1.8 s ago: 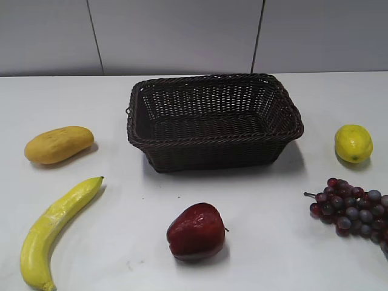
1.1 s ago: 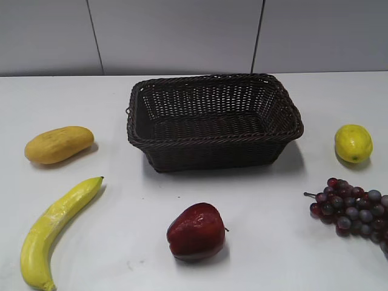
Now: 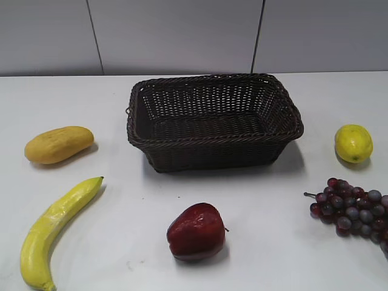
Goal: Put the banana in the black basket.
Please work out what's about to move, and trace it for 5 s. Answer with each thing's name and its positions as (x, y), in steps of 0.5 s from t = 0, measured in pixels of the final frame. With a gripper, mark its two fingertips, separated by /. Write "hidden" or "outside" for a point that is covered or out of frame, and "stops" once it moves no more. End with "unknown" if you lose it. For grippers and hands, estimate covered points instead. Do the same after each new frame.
yellow banana: (53, 228) (53, 228) (53, 228) (53, 228) (53, 228) (53, 228) (53, 228) (47, 225) (41, 213) (53, 93) (123, 57)
robot's left gripper: outside outside outside outside (11, 210)/(46, 224) (47, 218)/(76, 235) (48, 222)/(75, 239) (46, 231)/(60, 241) (42, 141)/(54, 153) (91, 24)/(102, 38) (179, 30)/(183, 47)

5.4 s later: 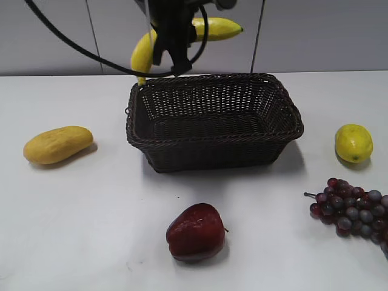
yellow banana: (179, 39) (197, 80) (207, 107) (214, 118) stops
robot's left gripper: (209, 63)/(211, 79) (216, 96)/(218, 111) (214, 99)/(217, 123) (202, 61)/(212, 94) (118, 62)/(138, 86) (37, 39)/(68, 55) outside outside outside outside outside

